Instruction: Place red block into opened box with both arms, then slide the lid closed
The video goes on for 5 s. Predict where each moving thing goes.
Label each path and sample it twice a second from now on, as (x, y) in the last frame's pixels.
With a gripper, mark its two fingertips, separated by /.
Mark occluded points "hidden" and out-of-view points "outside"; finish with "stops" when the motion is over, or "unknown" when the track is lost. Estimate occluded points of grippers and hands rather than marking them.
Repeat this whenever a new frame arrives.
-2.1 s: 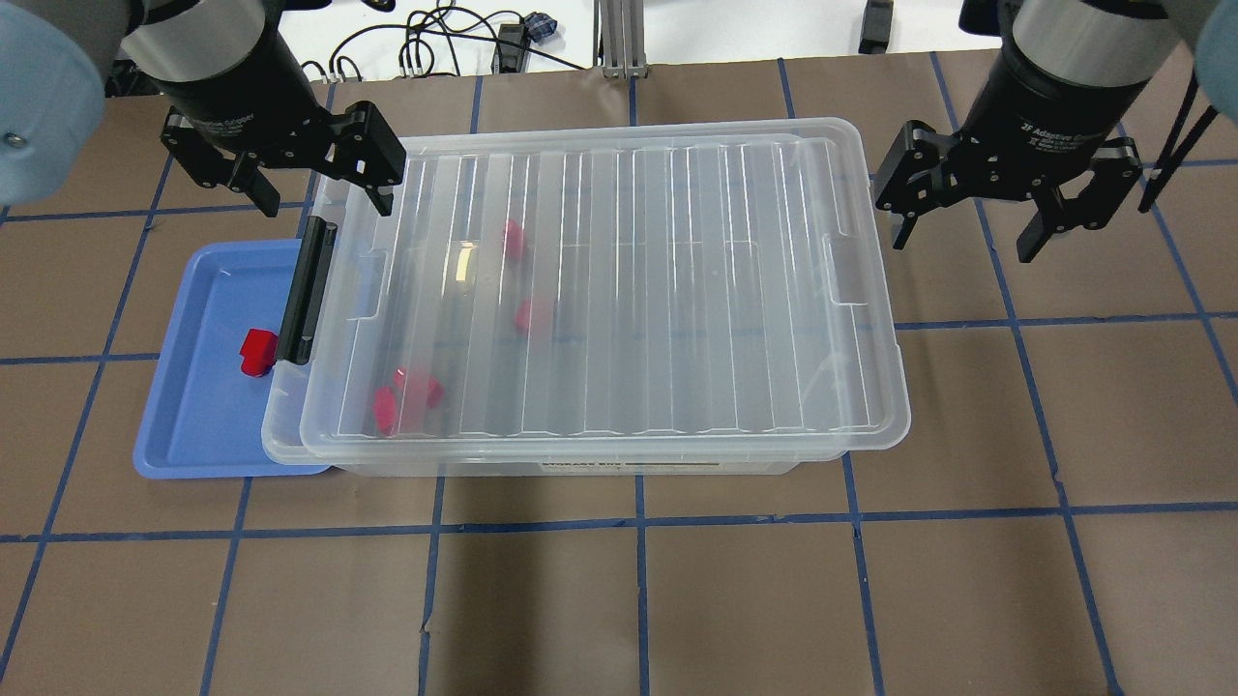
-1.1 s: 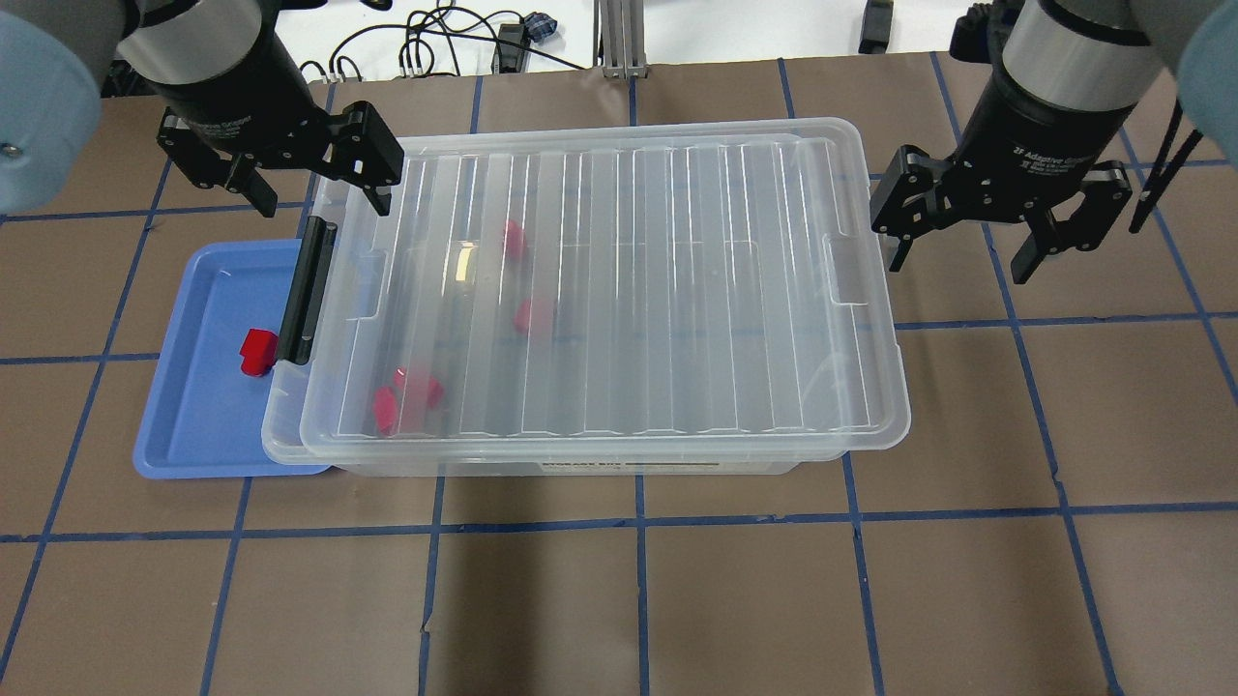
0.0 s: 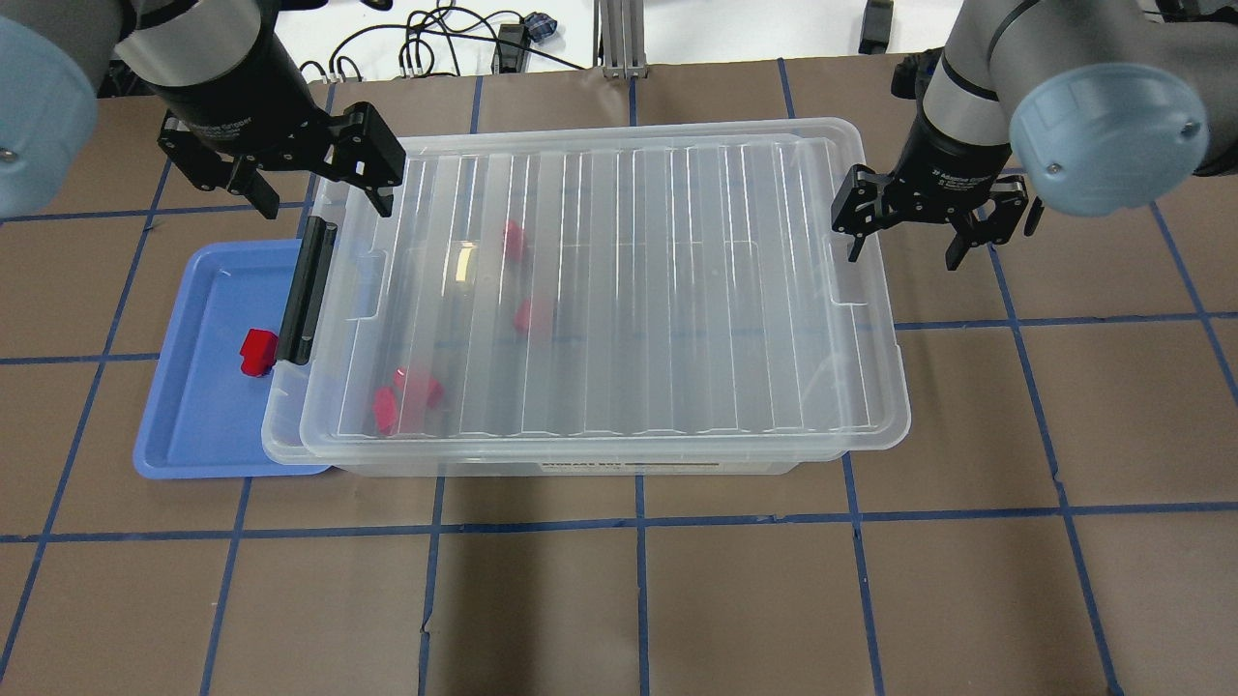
clear plastic lid: (600, 288) (600, 288) (601, 288) (621, 286) (642, 284) (681, 284) (719, 282) (760, 282) (772, 282) (779, 282) (784, 282)
red block: (257, 352) (257, 352) (257, 352) (257, 352) (257, 352) (257, 352) (257, 352) (257, 352) (252, 346) (246, 339) (250, 293)
robot's left gripper: (280, 209)/(384, 205) (281, 210)/(384, 206) (282, 213)/(386, 209) (276, 212)/(379, 207) (191, 226)/(284, 224) (134, 282)/(211, 269) (159, 318)/(224, 312) (197, 336)/(256, 339) (226, 340)/(281, 346) (247, 337)/(270, 340) (207, 284)/(229, 286)
robot's right gripper: (859, 252)/(947, 260) (860, 262)/(946, 268) (857, 270)/(942, 274) (867, 271)/(951, 274) (907, 266)/(992, 270) (943, 267)/(1029, 264) (990, 266)/(1076, 259) (1025, 267)/(1112, 258) (1039, 264)/(1125, 253) (1046, 264)/(1133, 250) (1050, 264)/(1137, 249)

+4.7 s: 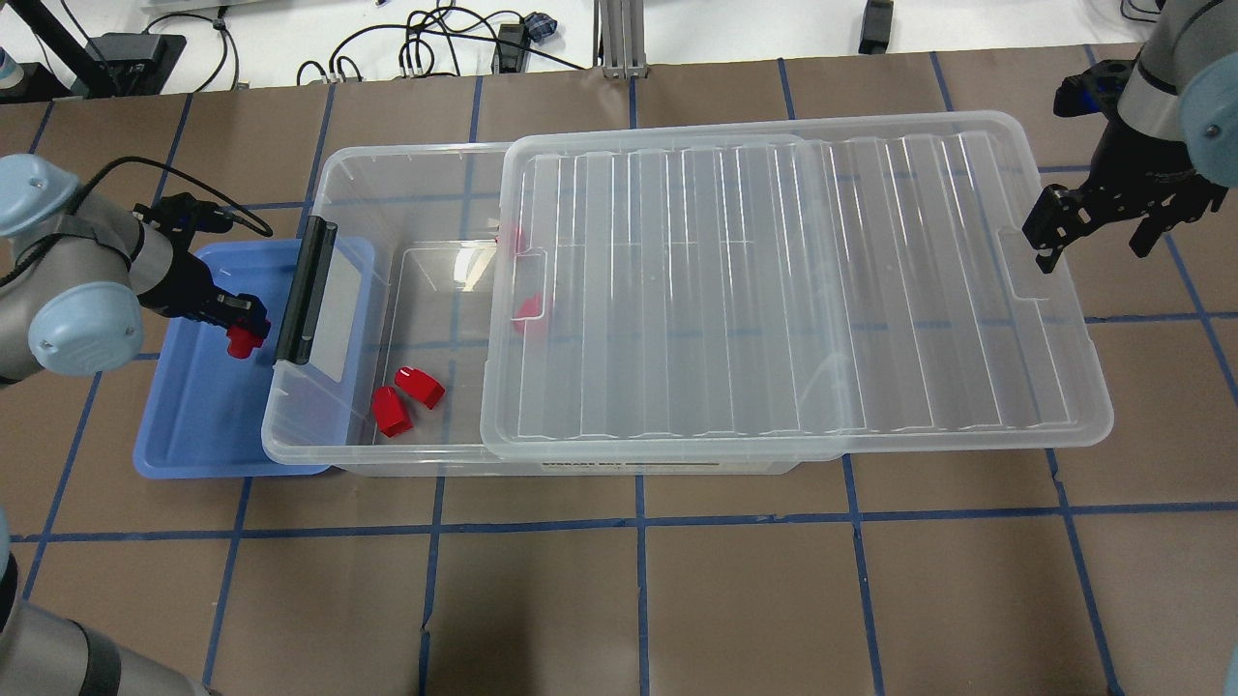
red block: (244, 336) (254, 269) (286, 238) (356, 277) (403, 307) (417, 321) (426, 326) (436, 331) stops
robot's left gripper: (240, 326)/(261, 328) (199, 253)/(223, 255) (307, 226)/(335, 227) (375, 261)/(402, 261) (392, 297)/(418, 296) (407, 310)/(433, 308) (422, 321)/(446, 320) (417, 308)/(448, 307) (373, 258)/(445, 255) (315, 213)/(402, 210) (273, 171)/(370, 169)
robot's right gripper: (1047, 264)/(1134, 250) (1051, 263)/(1138, 248) (1052, 261)/(1140, 246) (1056, 252)/(1146, 237) (1066, 236)/(1157, 221) (1075, 221)/(1169, 205) (1082, 221)/(1177, 205) (1107, 228)/(1204, 215) (1107, 233)/(1202, 220) (1103, 236)/(1198, 224) (1088, 255)/(1180, 244)

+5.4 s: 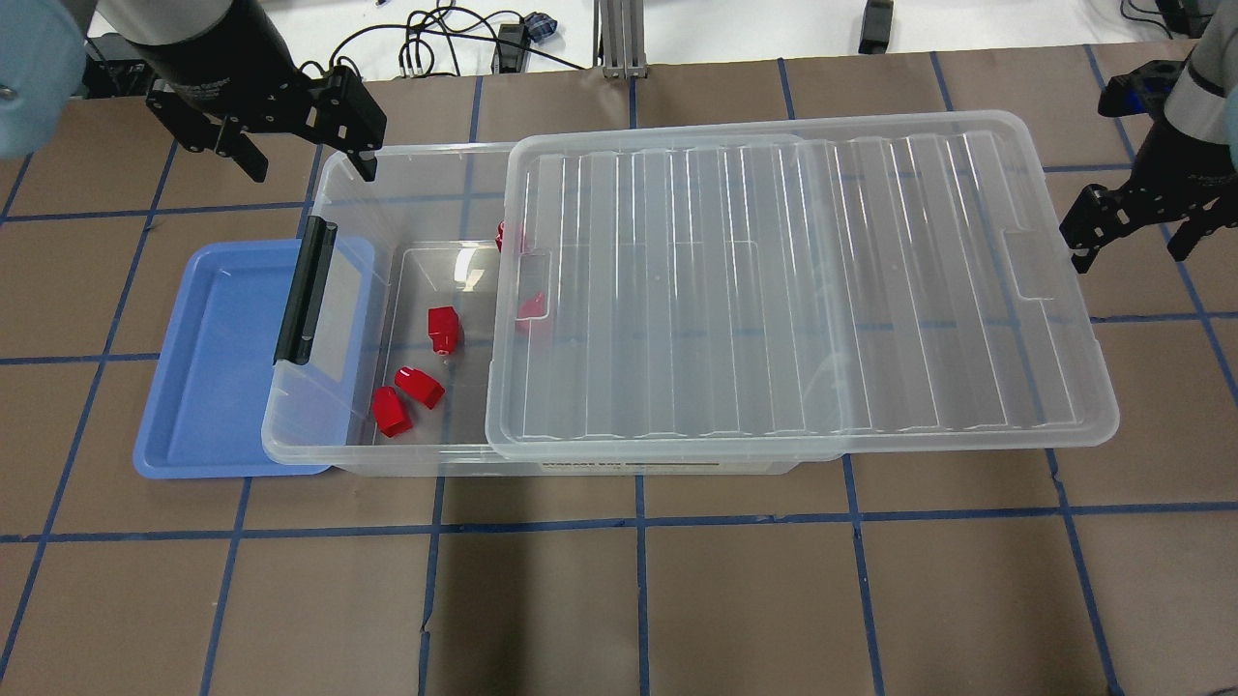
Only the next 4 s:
clear plastic lid: (787, 282) (782, 282) (756, 281) (717, 282) (668, 284) (622, 285) (601, 286) stops
robot's right gripper: (1080, 266)/(1169, 256) (1069, 266)/(1159, 259) (1045, 264)/(1134, 262) (1006, 259)/(1094, 261) (955, 259)/(1041, 266) (907, 264)/(992, 272) (883, 264)/(966, 274) (893, 233)/(980, 243) (907, 220)/(1001, 232)

